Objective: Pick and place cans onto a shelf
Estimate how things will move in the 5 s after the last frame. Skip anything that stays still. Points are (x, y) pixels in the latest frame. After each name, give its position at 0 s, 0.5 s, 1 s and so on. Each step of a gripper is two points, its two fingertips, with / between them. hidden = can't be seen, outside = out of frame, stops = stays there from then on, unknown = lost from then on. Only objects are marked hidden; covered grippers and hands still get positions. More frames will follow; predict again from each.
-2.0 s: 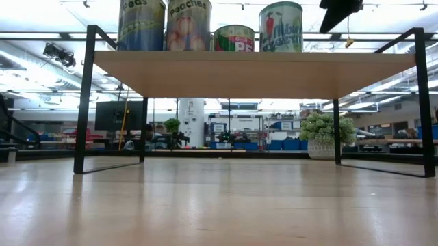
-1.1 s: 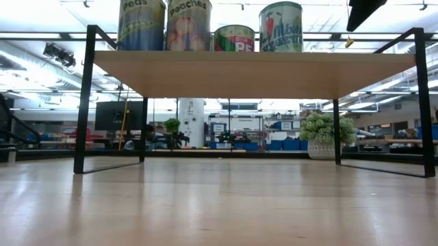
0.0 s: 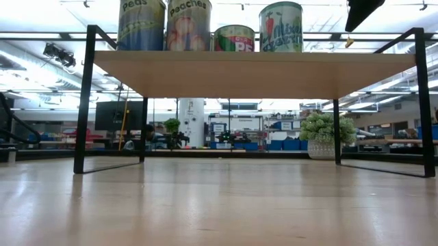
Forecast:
robot's left gripper: outside outside outside outside (277, 7)/outside (282, 53)/(294, 34) (281, 75)/(293, 62) (275, 79)/(289, 60) (263, 55)/(277, 41) (220, 28)/(231, 14) (207, 9)/outside
robot's right gripper: (353, 8)/(349, 32) (352, 7)/(349, 31) (346, 11)/(345, 35) (333, 7)/(341, 30) (330, 7)/(339, 27) (334, 11)/(340, 27) (329, 7)/(337, 25) (329, 7)/(337, 25) (330, 24)/(334, 39) (309, 61)/(312, 73) (290, 75)/(293, 84)

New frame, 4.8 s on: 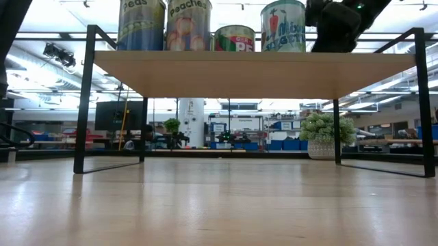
robot's left gripper: (211, 14)/outside (201, 10)/outside (198, 10)/outside outside outside outside outside (152, 8)/(152, 2) (134, 33)/(134, 33) (127, 51)/(127, 51) (125, 60)/(125, 60)
robot's right gripper: (302, 72)/(304, 82) (300, 62)/(301, 75) (307, 40)/(299, 61) (318, 25)/(311, 49) outside/(332, 14) outside outside outside/(367, 11) outside/(367, 16) outside/(361, 25) outside/(360, 24)

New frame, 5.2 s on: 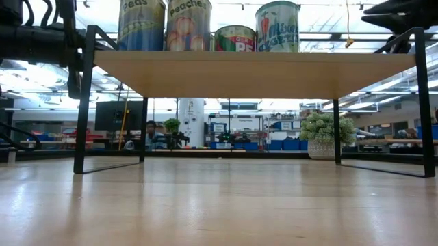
robot's left gripper: (124, 59)/(124, 59) (124, 64)/(124, 64) (123, 69)/(124, 68) stops
robot's right gripper: (364, 13)/(361, 20) (359, 15)/(359, 15) (358, 20)/(357, 21) (357, 25)/(356, 28) stops

